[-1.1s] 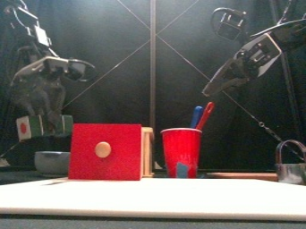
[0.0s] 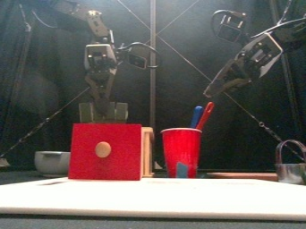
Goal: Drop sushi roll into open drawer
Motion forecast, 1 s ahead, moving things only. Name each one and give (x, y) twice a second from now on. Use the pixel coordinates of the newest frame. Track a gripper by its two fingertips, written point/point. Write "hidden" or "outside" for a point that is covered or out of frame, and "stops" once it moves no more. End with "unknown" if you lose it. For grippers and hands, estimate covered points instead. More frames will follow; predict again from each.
green toy sushi roll: (103, 113) (115, 117) (114, 119)
left gripper: (103, 116)/(101, 118) (113, 122)/(115, 121) (112, 123)/(114, 122)

